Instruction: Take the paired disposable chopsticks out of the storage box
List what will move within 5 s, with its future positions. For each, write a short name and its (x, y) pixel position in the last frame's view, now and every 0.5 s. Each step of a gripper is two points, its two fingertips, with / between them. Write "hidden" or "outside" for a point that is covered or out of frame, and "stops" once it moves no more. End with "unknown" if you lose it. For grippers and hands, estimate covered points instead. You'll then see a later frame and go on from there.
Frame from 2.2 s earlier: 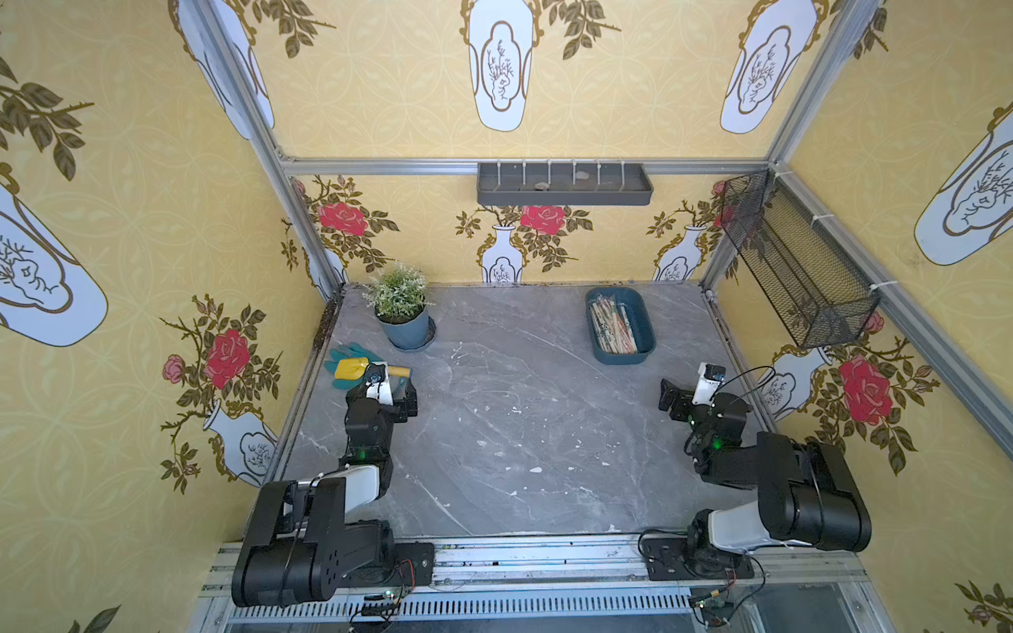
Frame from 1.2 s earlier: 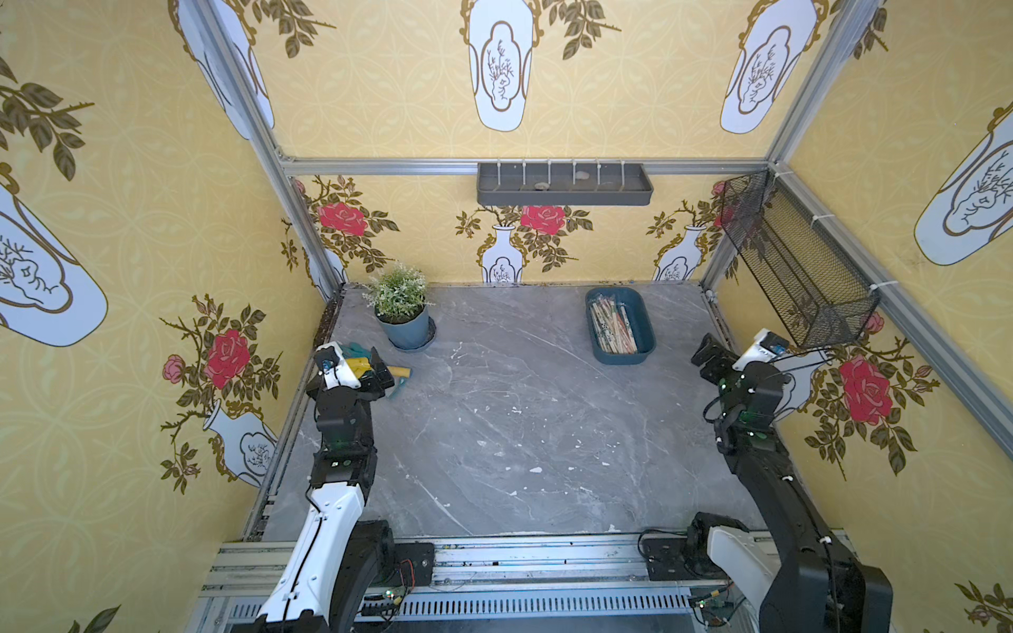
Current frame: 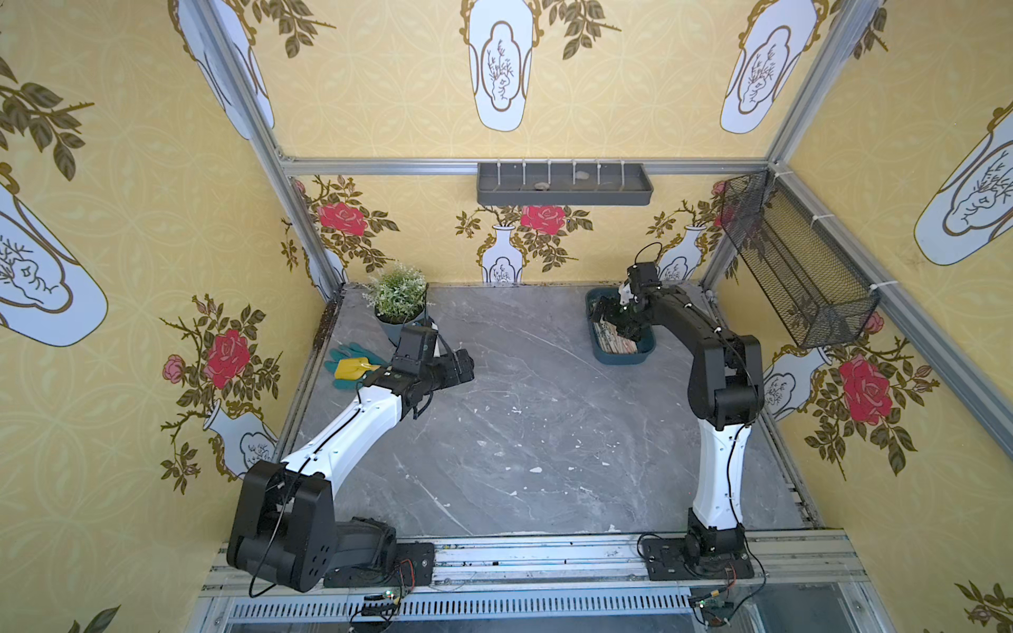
teal storage box: (619, 324) (622, 334) (619, 366) (616, 399) (617, 397) (617, 397) (612, 408) (600, 430) (600, 430) (598, 430) (578, 427)
wrapped chopstick pair: (611, 326) (614, 337) (612, 369) (609, 400) (611, 399) (611, 399) (605, 410) (594, 434) (594, 434) (592, 433) (571, 430)
wrapped chopstick pair: (608, 326) (611, 337) (609, 369) (606, 400) (608, 399) (608, 399) (601, 410) (589, 434) (589, 434) (587, 434) (567, 432)
wrapped chopstick pair: (605, 328) (608, 339) (605, 370) (603, 400) (605, 399) (605, 399) (598, 410) (586, 434) (586, 434) (584, 434) (564, 434)
robot's left gripper: (436, 373)/(472, 363) (446, 373)/(481, 364) (449, 374)/(484, 365) (449, 377)/(484, 368) (450, 379)/(485, 369) (455, 383)/(491, 375) (470, 388)/(506, 382) (477, 387)/(512, 381) (472, 393)/(507, 387) (480, 392)/(514, 388) (488, 392)/(522, 389)
robot's right gripper: (591, 316)/(618, 331) (581, 345)/(612, 357) (566, 390)/(600, 399) (561, 414)/(597, 423) (653, 353)/(684, 379) (642, 325)/(664, 349) (587, 342)/(614, 357) (563, 349)/(593, 360) (613, 376)/(647, 395) (603, 390)/(636, 411) (575, 378)/(606, 396)

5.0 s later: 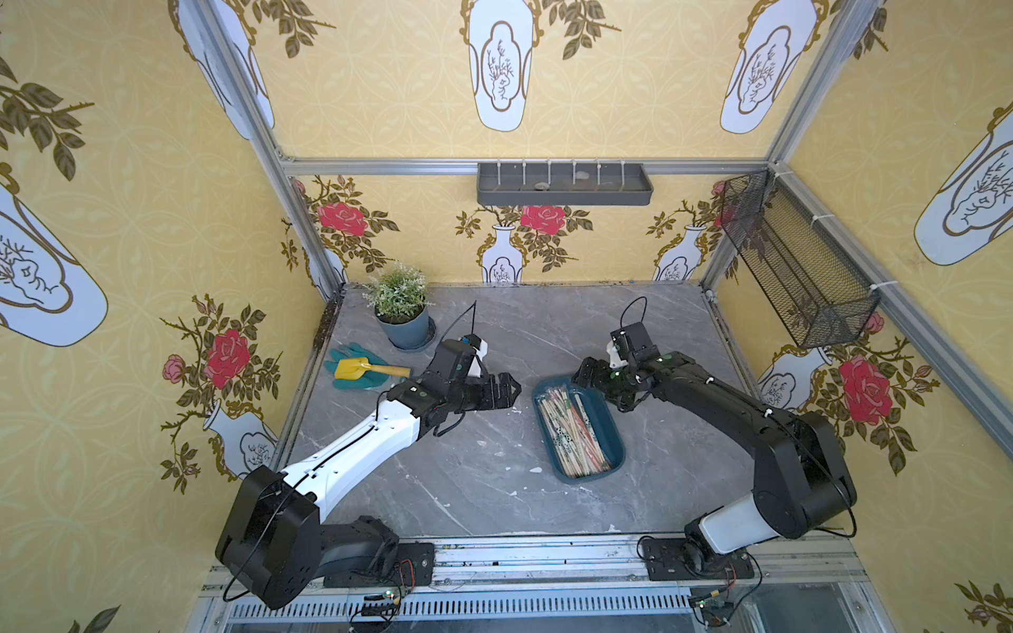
wrapped chopstick pair: (571, 430) (571, 430) (571, 430) (567, 429) (560, 429) (559, 429) (559, 429) (559, 429) (559, 429) (557, 424) (534, 424)
robot's left gripper: (486, 392)/(521, 389) (495, 391)/(531, 386) (494, 392)/(531, 386) (496, 391)/(533, 385) (501, 391)/(538, 386) (545, 403)/(565, 403) (555, 397)/(568, 397) (556, 398)/(567, 399) (556, 401)/(564, 401) (563, 395)/(564, 395) (545, 368)/(547, 368)
robot's right gripper: (574, 379)/(605, 396) (579, 408)/(612, 426) (570, 406)/(604, 423) (596, 418)/(629, 439) (574, 417)/(607, 436) (600, 416)/(631, 438) (598, 426)/(628, 449) stops

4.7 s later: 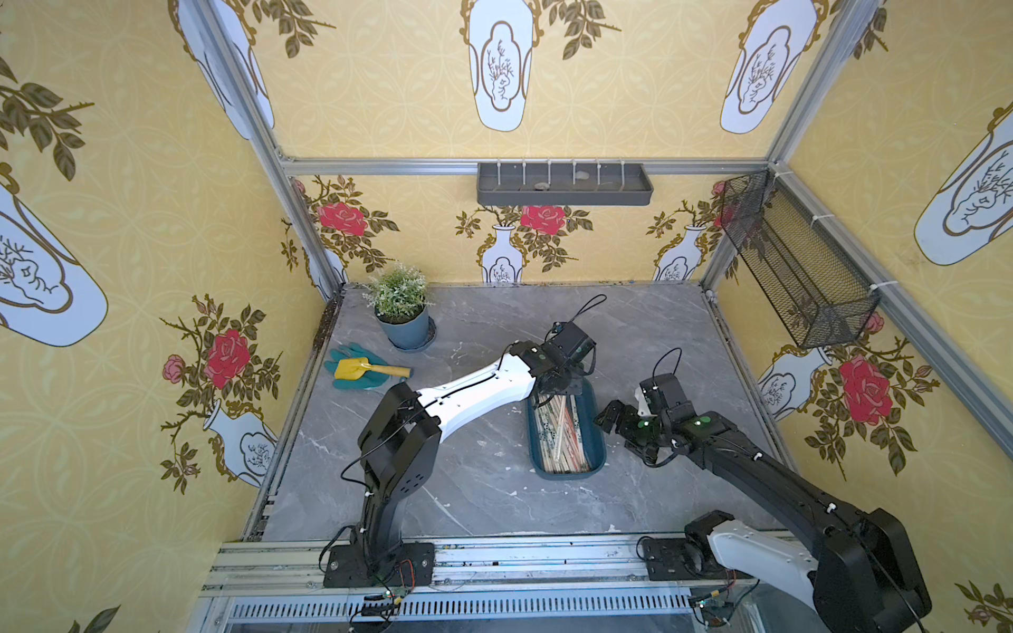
wrapped chopstick pair: (556, 419) (516, 428) (505, 436) (509, 438) (512, 438) (518, 445) stops
robot's left gripper: (567, 381)/(568, 381) (513, 374)/(514, 374) (503, 394)/(504, 394) (507, 395)/(508, 395) (511, 396)/(512, 396) (513, 408)/(516, 407) (491, 394)/(528, 387) (486, 375)/(525, 373) (536, 392)/(571, 388) (553, 407)/(568, 404) (548, 416)/(558, 415)
robot's right gripper: (594, 421)/(624, 444) (595, 420)/(625, 442) (592, 421)/(624, 442) (592, 421)/(624, 442) (591, 420)/(624, 441) (590, 419)/(623, 439) (594, 406)/(629, 426) (599, 403)/(637, 423) (607, 416)/(644, 439) (599, 421)/(634, 443) (596, 424)/(631, 445)

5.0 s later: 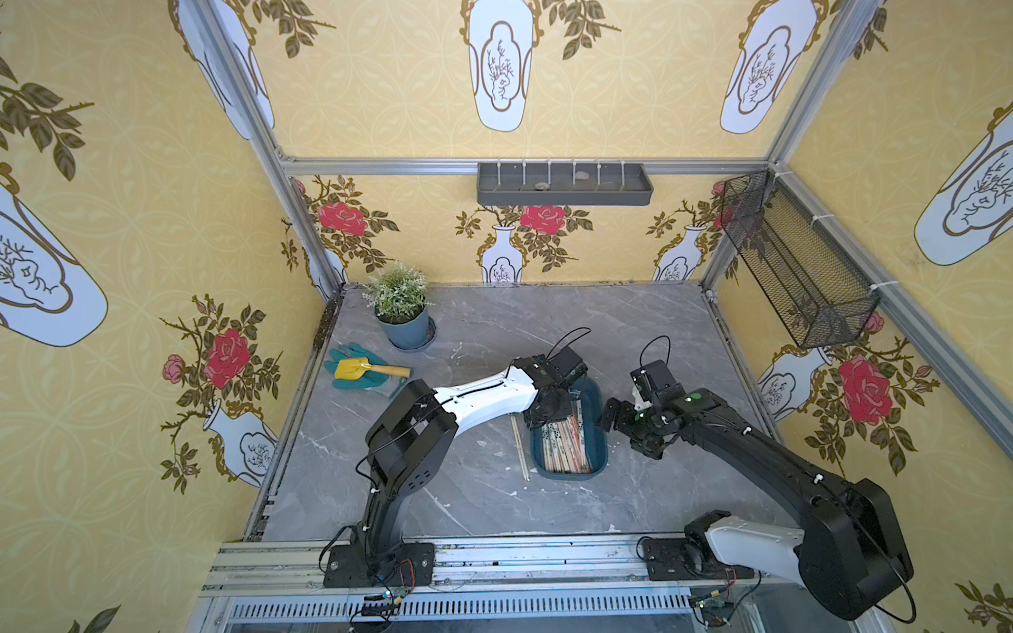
wrapped chopstick pair: (557, 432) (557, 432) (557, 432) (557, 432) (557, 432) (557, 432) (557, 432) (556, 430) (537, 419) (503, 442) (511, 442)
robot's left gripper: (548, 416)/(558, 415) (546, 419)/(555, 417) (548, 419)/(553, 418) (554, 408)/(557, 408) (554, 397)/(557, 396) (555, 402)/(567, 402) (550, 408)/(561, 407) (556, 405)/(558, 405) (537, 386)/(539, 386) (501, 418)/(503, 418) (512, 419)/(514, 418)
robot's right gripper: (596, 424)/(631, 445) (597, 422)/(631, 442) (597, 420)/(631, 440) (597, 419)/(631, 439) (597, 417)/(631, 437) (596, 417)/(630, 437) (596, 417)/(630, 437) (596, 415)/(630, 435) (587, 407)/(621, 425) (578, 412)/(613, 429) (579, 416)/(615, 433)

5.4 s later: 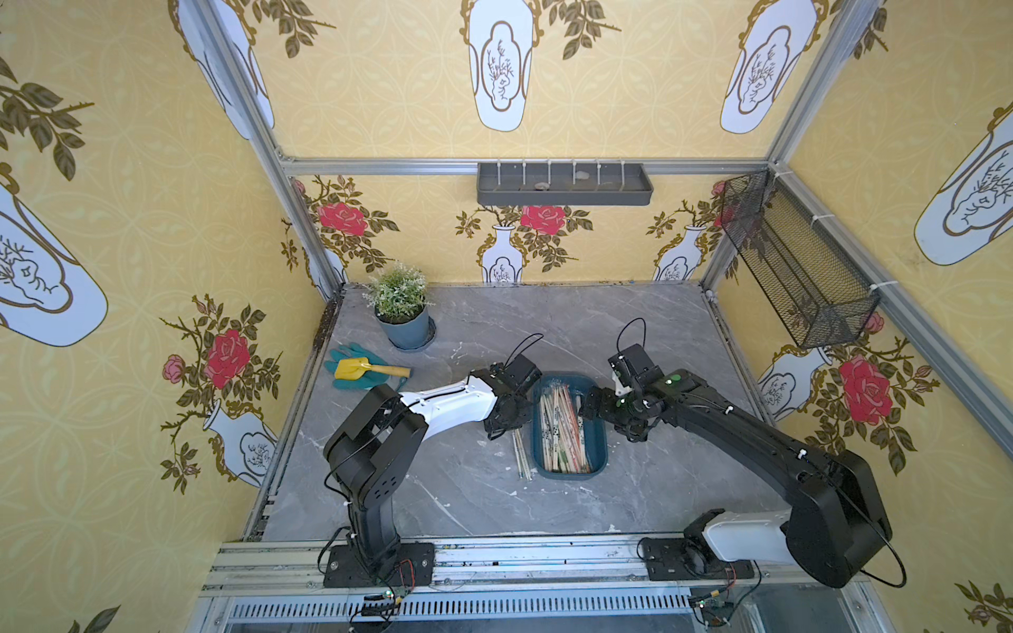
wrapped chopstick pair: (554, 434) (554, 434) (554, 434) (554, 434) (554, 434) (553, 434) (547, 428) (520, 431) (508, 442) stops
robot's left gripper: (511, 422)/(514, 421) (505, 422)/(520, 419) (517, 394)/(536, 391) (548, 398)/(563, 398) (550, 411)/(562, 412) (552, 416)/(559, 417) (557, 407)/(559, 407) (505, 401)/(506, 400) (504, 421)/(506, 420) (495, 423)/(520, 416) (515, 404)/(544, 397)

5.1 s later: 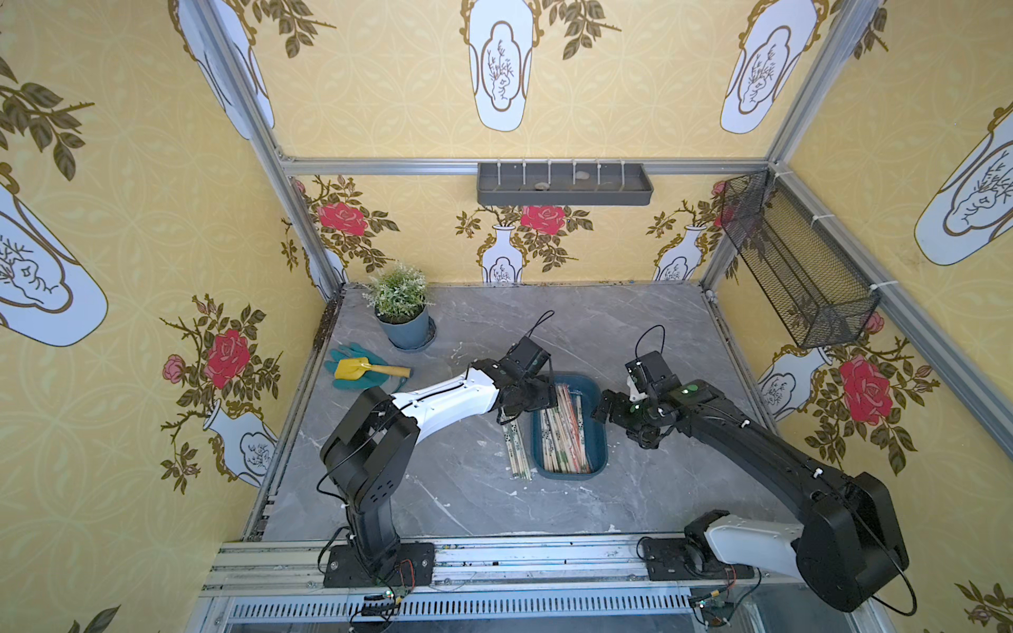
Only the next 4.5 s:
robot's left gripper: (527, 405)/(556, 399) (529, 400)/(558, 395) (513, 409)/(542, 404) (508, 418)/(537, 413) (515, 400)/(543, 395) (551, 392)/(580, 392) (583, 406)/(605, 408) (590, 419)/(608, 421) (589, 428)/(604, 430) (595, 430)/(603, 431)
robot's right gripper: (592, 415)/(627, 434) (594, 415)/(629, 434) (595, 416)/(630, 435) (595, 417)/(630, 436) (594, 417)/(630, 436) (608, 418)/(642, 440) (619, 439)/(652, 466) stops

